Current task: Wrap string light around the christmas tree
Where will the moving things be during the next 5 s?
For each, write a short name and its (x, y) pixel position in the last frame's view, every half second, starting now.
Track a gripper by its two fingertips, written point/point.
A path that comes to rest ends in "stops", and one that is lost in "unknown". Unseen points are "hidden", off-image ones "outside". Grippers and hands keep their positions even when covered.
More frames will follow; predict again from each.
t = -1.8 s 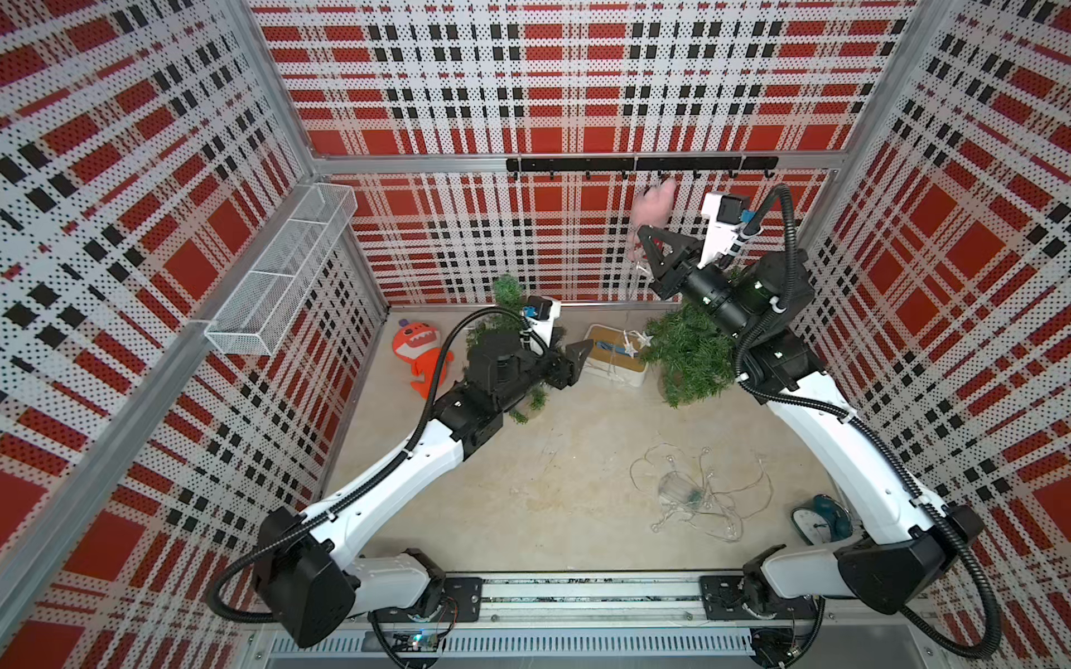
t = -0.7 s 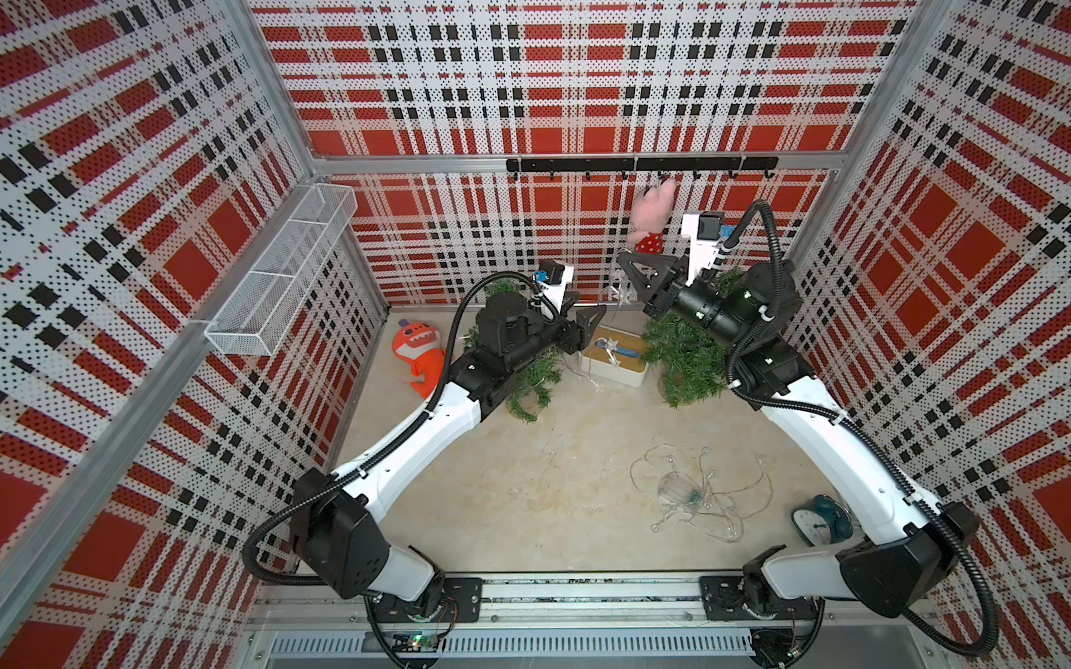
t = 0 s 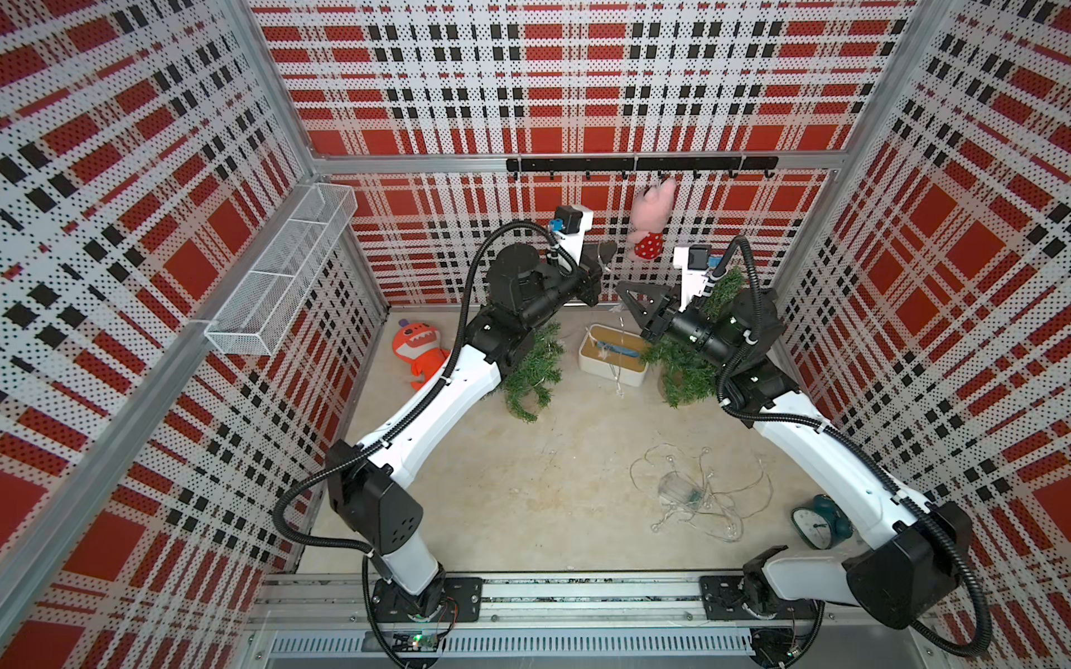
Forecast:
star string light: (602, 331) (601, 318) (589, 319) (576, 325) (586, 334) (588, 336) (577, 340) (572, 340) (582, 340) (585, 341) (590, 349)
robot's left gripper: (617, 248)/(618, 248) (628, 225)/(629, 226) (600, 247)/(601, 248) (589, 231)/(589, 232) (610, 223)/(611, 223) (617, 229)/(618, 230) (613, 245)/(614, 245) (599, 230)/(600, 230) (598, 228)/(599, 228) (586, 222)/(587, 223) (627, 270)/(628, 271)
robot's right gripper: (620, 285)/(620, 285) (634, 280)/(635, 280) (630, 275)/(631, 274) (587, 331)/(600, 323) (599, 336)/(611, 331) (573, 336)/(583, 335) (558, 327)/(560, 329) (557, 341)/(561, 343) (556, 341)/(558, 342) (572, 377)/(573, 377) (575, 321)/(576, 321)

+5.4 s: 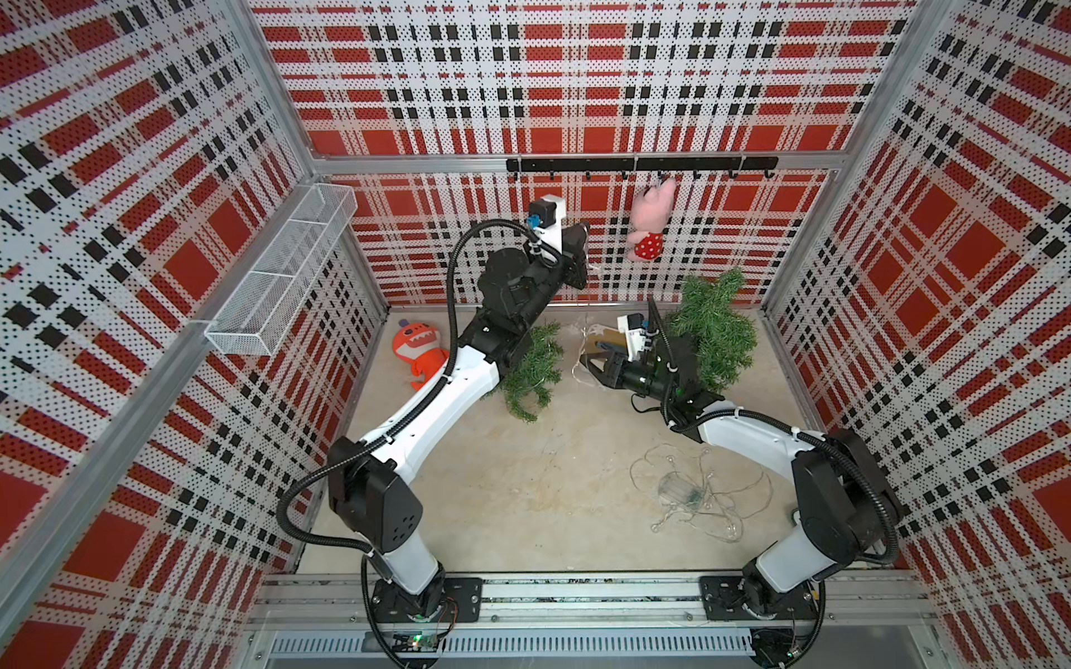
star string light: (581, 338) (582, 343) (590, 345) (575, 359) (542, 357) (516, 352) (508, 343) (512, 339) (521, 334) stops
robot's left gripper: (589, 225)/(590, 225) (605, 226)/(606, 227) (617, 257)/(618, 257) (591, 308)/(592, 309) (495, 298)/(496, 298) (431, 265)/(432, 265) (389, 200)/(390, 200) (434, 192)/(435, 192) (499, 186)/(499, 186) (548, 198)/(549, 199) (542, 201)/(544, 202)
robot's right gripper: (582, 357)/(585, 358) (586, 355)/(595, 356) (594, 359)/(613, 349) (579, 355)/(603, 331) (590, 337)/(612, 319) (560, 303)/(583, 286) (553, 284)/(572, 274) (549, 264)/(562, 259) (544, 268)/(562, 257) (539, 265)/(565, 251) (557, 252)/(561, 250)

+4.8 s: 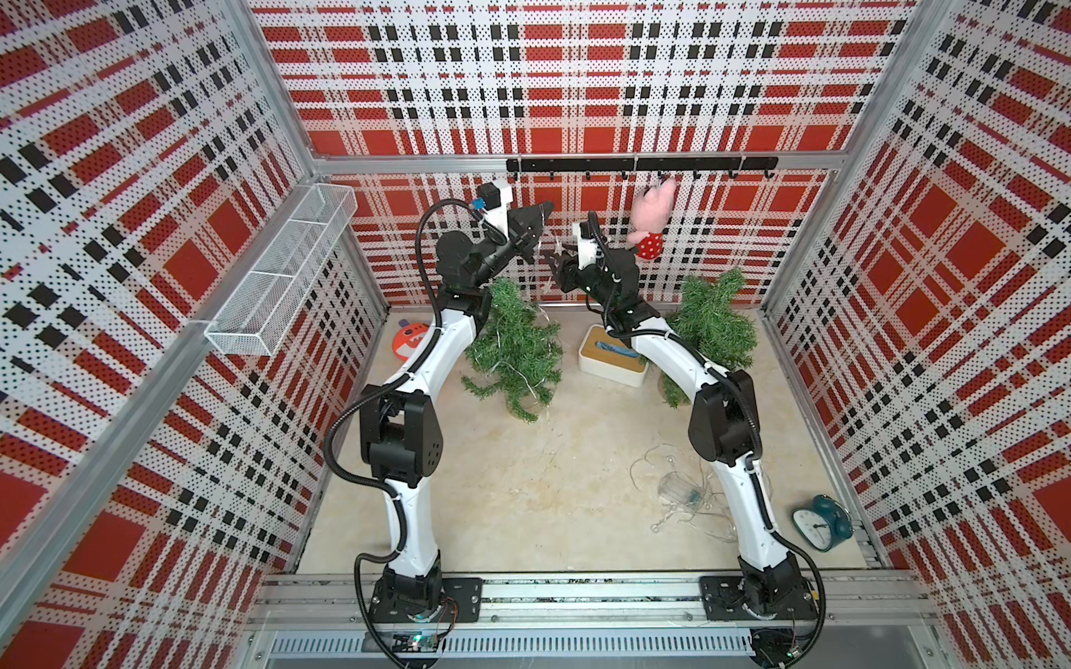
star string light: (529, 333) (524, 339) (521, 342) (519, 345) (517, 348) (515, 350) (515, 351) (515, 351) (515, 351) (515, 351) (502, 349)
robot's left gripper: (552, 204)/(552, 204) (525, 201)/(538, 210) (517, 215)/(539, 224) (470, 234)/(502, 238) (465, 269)/(496, 272) (447, 285)/(484, 285) (417, 308)/(459, 300) (391, 329)/(429, 312) (496, 339)/(540, 339) (507, 348)/(552, 349) (501, 343)/(545, 342)
robot's right gripper: (547, 250)/(561, 245) (579, 269)/(581, 268) (605, 320)/(606, 319) (513, 415)/(514, 414) (528, 376)/(529, 375) (520, 369)/(521, 369) (498, 396)/(508, 392) (526, 411)/(548, 401) (566, 406)/(576, 408) (543, 395)/(553, 403) (523, 384)/(533, 394)

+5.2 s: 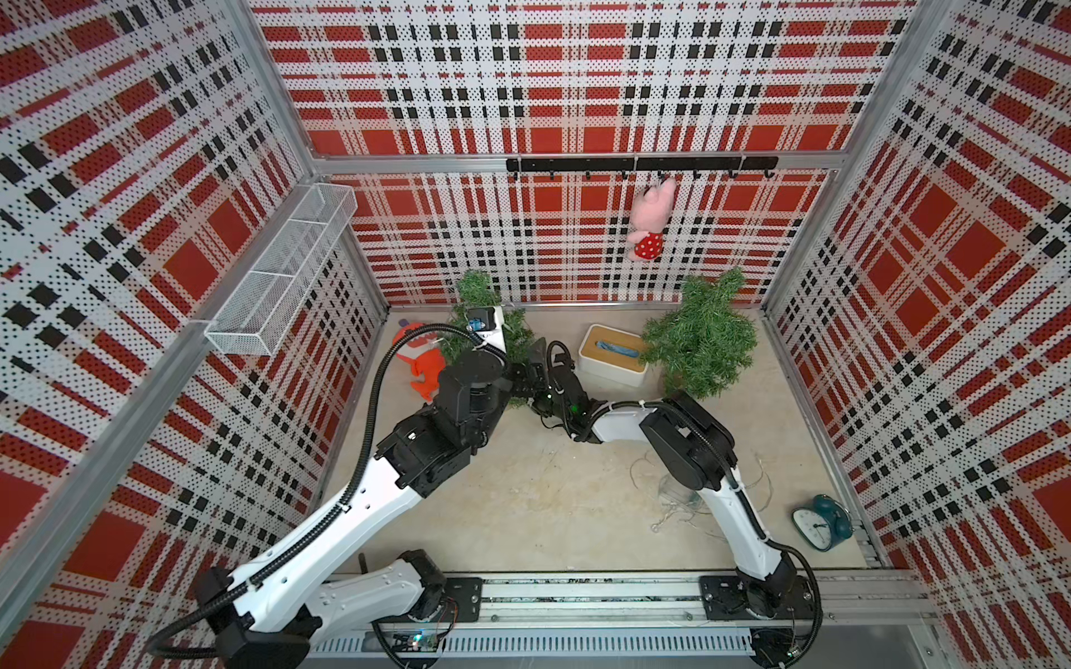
small green Christmas tree: (487, 343) (456, 338) stops
bushy green Christmas tree: (699, 340) (699, 340) (699, 340) (699, 340) (698, 340) (694, 341) (675, 344) (653, 347) (630, 351) stops
star string light: (490, 346) (461, 343) stops
robot's left gripper: (500, 342)/(544, 342) (499, 343)/(543, 343) (545, 343)/(586, 347) (586, 367)/(623, 373) (596, 380)/(630, 386) (594, 384)/(626, 389) (594, 384)/(625, 389) (579, 375)/(611, 377) (568, 377)/(599, 379) stops
robot's right gripper: (509, 381)/(519, 391) (485, 384)/(497, 393) (542, 396)/(557, 401) (652, 357)/(686, 360) (696, 300)/(741, 310) (700, 282)/(725, 285) (711, 289)/(720, 289) (679, 290)/(688, 289) (631, 296)/(639, 294) (637, 283)/(645, 281) (635, 293)/(643, 292)

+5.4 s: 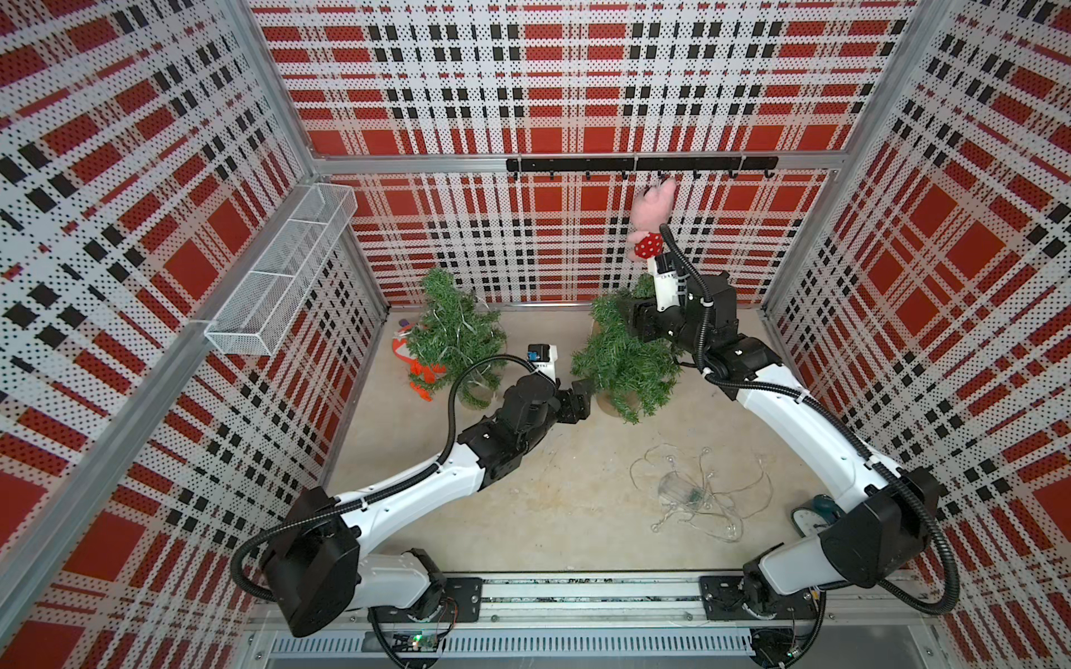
robot's left gripper: (559, 381)/(591, 382) (574, 389)/(607, 395) (600, 435)/(633, 449) (613, 469)/(638, 479) (635, 469)/(649, 474) (629, 473)/(641, 478) (621, 466)/(638, 471) (632, 471)/(634, 472) (619, 440)/(619, 440) (618, 461)/(639, 468) (626, 470)/(634, 473)
robot's right gripper: (618, 303)/(643, 297) (644, 309)/(677, 303) (677, 403)/(706, 409) (682, 461)/(709, 472) (679, 455)/(707, 467) (681, 446)/(708, 457) (674, 443)/(700, 454) stops

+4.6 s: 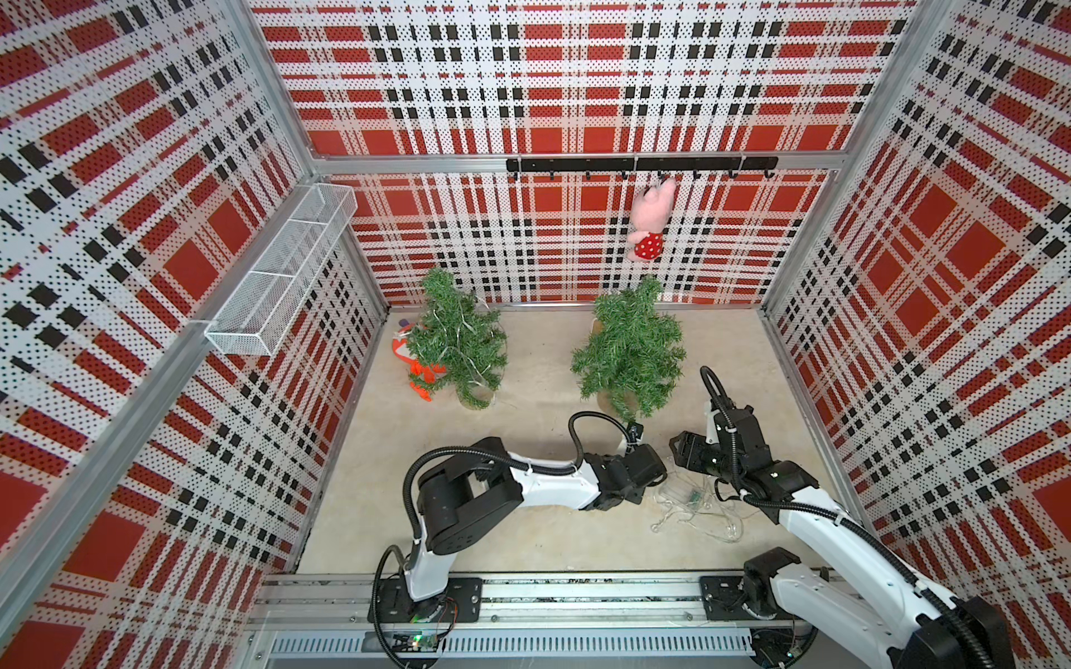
string light with clear battery box: (696, 493) (696, 493) (692, 494) (690, 493) (689, 493) (688, 493) (686, 492) (683, 490) (681, 488) stops
robot's left gripper: (617, 468)/(638, 476) (627, 471)/(632, 473) (598, 419)/(599, 419) (593, 408)/(594, 409) (583, 426)/(586, 426) (590, 429)/(593, 430) (585, 429)/(589, 430) (566, 431)/(586, 435) (580, 444)/(600, 458) (594, 419)/(612, 433) (595, 419)/(608, 432)
robot's right gripper: (671, 443)/(696, 449) (672, 443)/(697, 450) (669, 443)/(694, 448) (644, 473)/(668, 471) (634, 474)/(655, 477) (630, 465)/(646, 472) (636, 468)/(637, 469) (628, 421)/(629, 421) (627, 393)/(627, 393) (615, 400)/(616, 400) (602, 405)/(602, 405)

